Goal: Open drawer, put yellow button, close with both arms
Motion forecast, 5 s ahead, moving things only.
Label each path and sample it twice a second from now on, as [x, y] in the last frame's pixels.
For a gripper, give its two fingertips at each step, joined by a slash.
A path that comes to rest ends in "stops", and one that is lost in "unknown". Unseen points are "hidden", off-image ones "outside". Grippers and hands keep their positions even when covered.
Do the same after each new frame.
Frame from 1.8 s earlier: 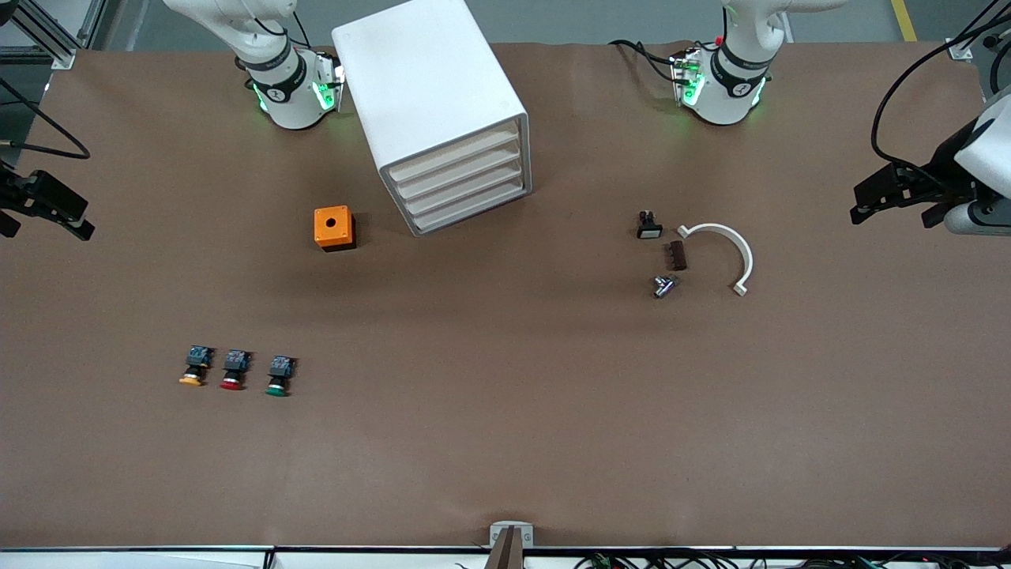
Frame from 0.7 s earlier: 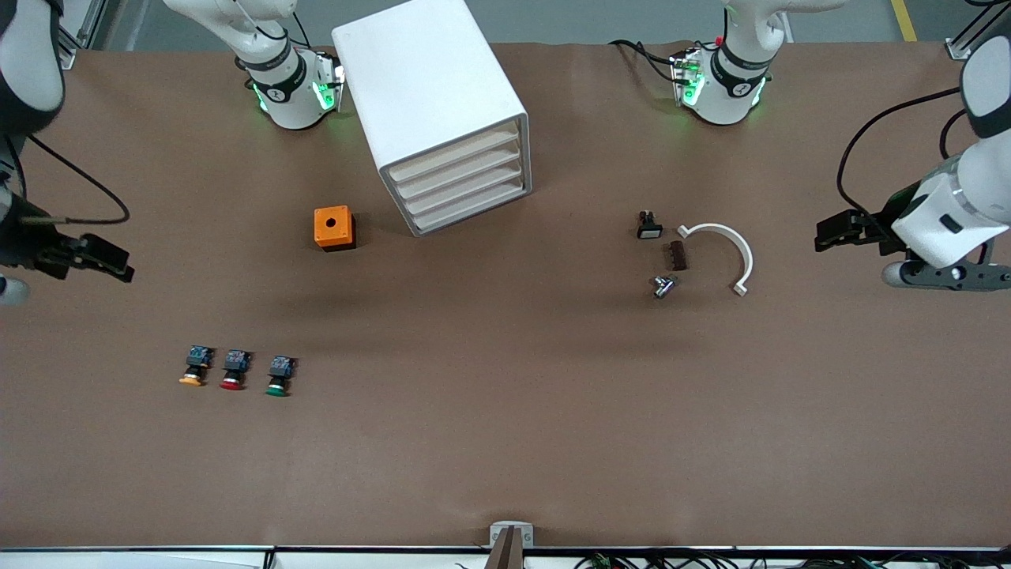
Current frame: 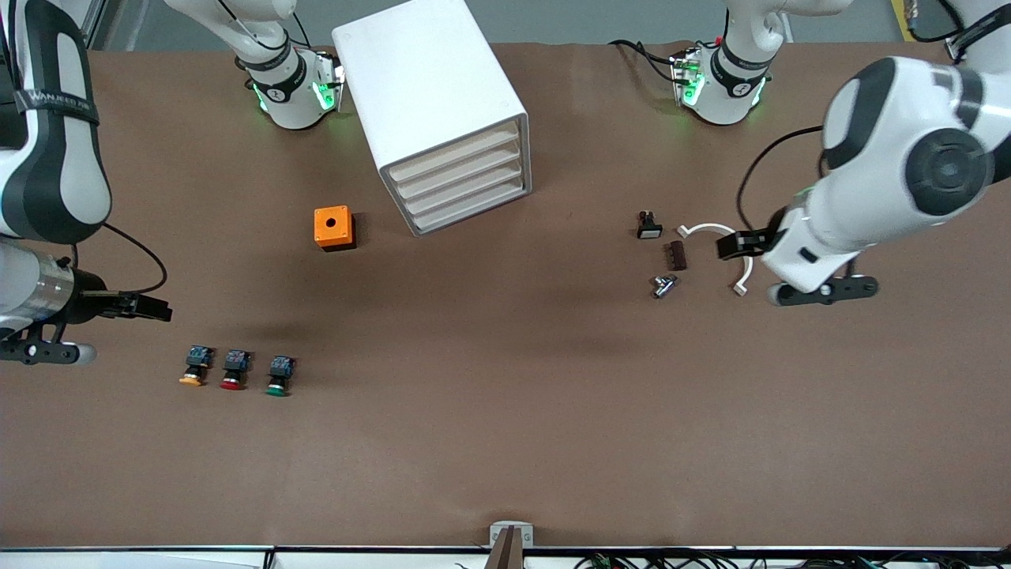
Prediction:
yellow push button: [196, 365] [196, 365] [196, 365] [196, 365] [194, 365] [190, 370] [181, 371] [172, 365] [180, 352] [203, 333] [232, 314]
white drawer: [431, 96] [431, 96] [431, 96] [431, 96] [431, 96] [431, 96] [431, 96] [431, 96] [431, 96] [432, 100] [443, 129]
robot's left gripper: [722, 254]/[776, 247] [617, 256]/[661, 231] [563, 246]/[595, 208] [531, 236]/[550, 191] [514, 217]/[522, 176] [500, 192]/[502, 163] [487, 163]/[489, 140] [481, 146]/[482, 130] [479, 137]/[479, 132] [479, 137]/[479, 133] [488, 169]/[489, 164]
robot's right gripper: [117, 313]/[168, 316] [135, 336]/[181, 339] [162, 345]/[203, 349] [171, 348]/[210, 353] [188, 350]/[207, 353] [187, 352]/[204, 355] [178, 357]/[195, 359] [169, 349]/[188, 351] [177, 333]/[195, 336] [202, 312]/[220, 318] [233, 290]/[251, 299]

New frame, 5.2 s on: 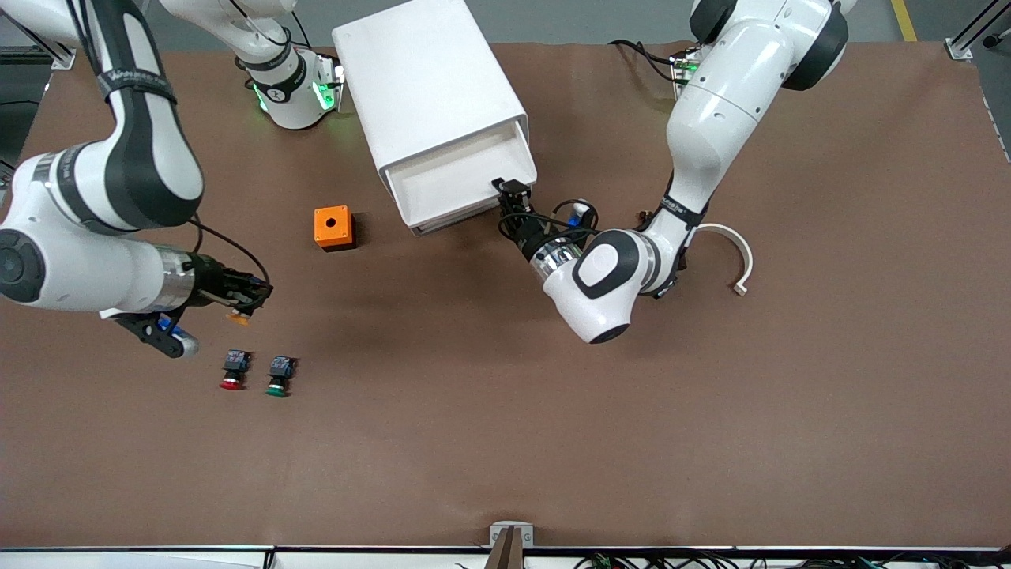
yellow push button: [246, 305] [306, 276] [381, 237] [437, 215] [464, 207] [468, 208] [469, 209] [469, 209] [469, 209] [469, 209] hidden
white drawer: [450, 145] [458, 165] stops
robot's left gripper: [493, 183]/[493, 177] [502, 203]/[502, 196] [504, 218]/[506, 196] [504, 236]/[517, 199] [509, 253]/[529, 211] [517, 254]/[546, 212] [517, 253]/[553, 219] [515, 259]/[556, 232] [479, 243]/[525, 226] [475, 254]/[521, 239] [473, 264]/[518, 250]
robot's right gripper: [249, 280]/[267, 291] [314, 252]/[330, 266] [393, 211]/[407, 229] [453, 193]/[462, 212] [481, 191]/[487, 210] [473, 182]/[484, 217] [400, 204]/[425, 247] [265, 258]/[305, 289] [148, 284]/[198, 298] [67, 277]/[125, 283] [19, 247]/[86, 250]

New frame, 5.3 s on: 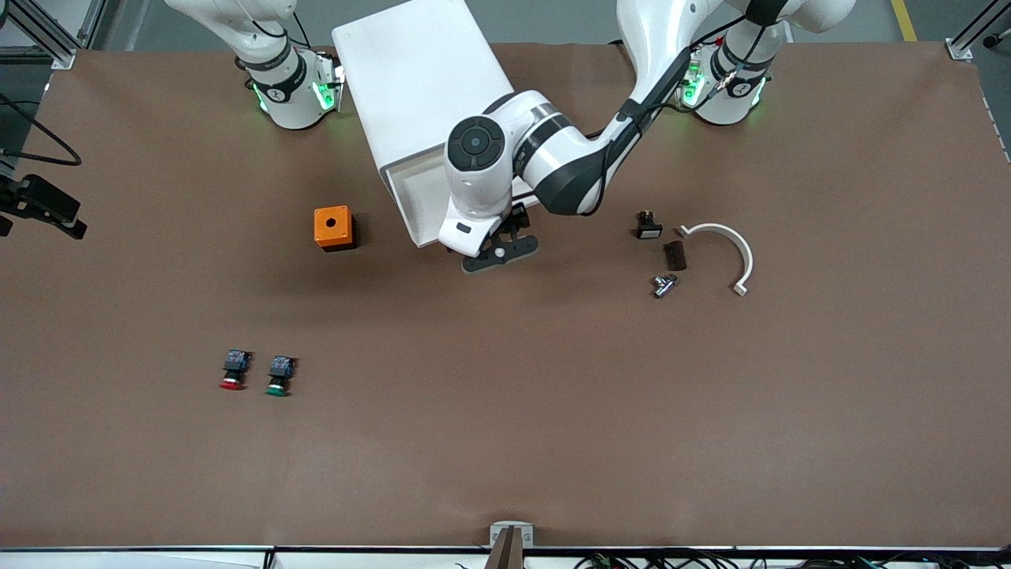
white drawer: [458, 166] [450, 145] [442, 125] [435, 108] [433, 101] stops
robot's left gripper: [465, 250]/[509, 235] [458, 219]/[499, 200] [441, 190]/[480, 169] [438, 183]/[475, 159] [430, 184]/[466, 159] [429, 194]/[465, 167] [478, 244]/[518, 219] [582, 222]/[636, 208] [705, 207]/[765, 202] [799, 175]/[858, 178] [824, 196]/[885, 198]

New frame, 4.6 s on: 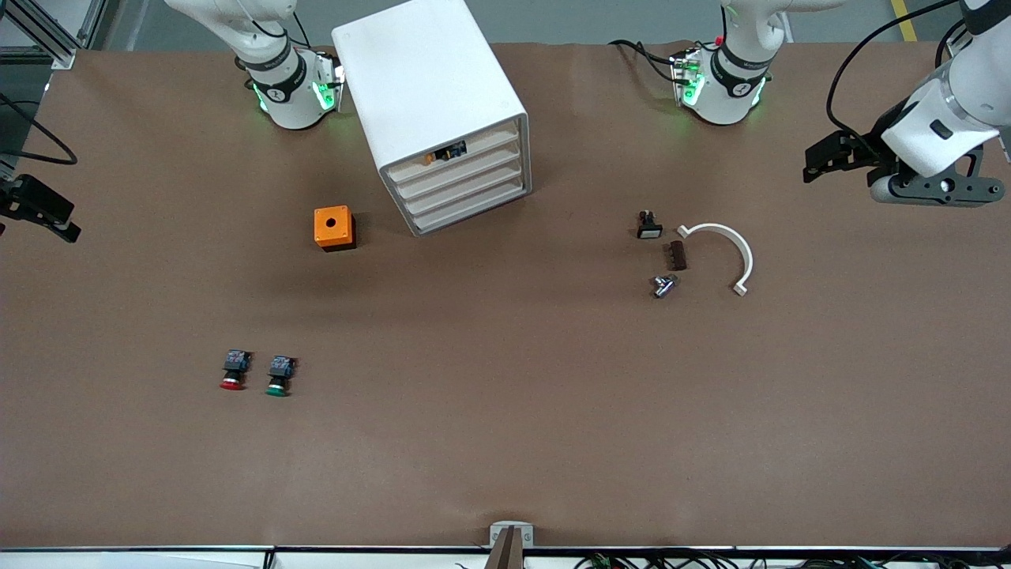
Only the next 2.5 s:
robot's left gripper: [806, 177]/[865, 181] [828, 199]/[890, 201] [854, 231]/[921, 233] [859, 230]/[926, 231] stops

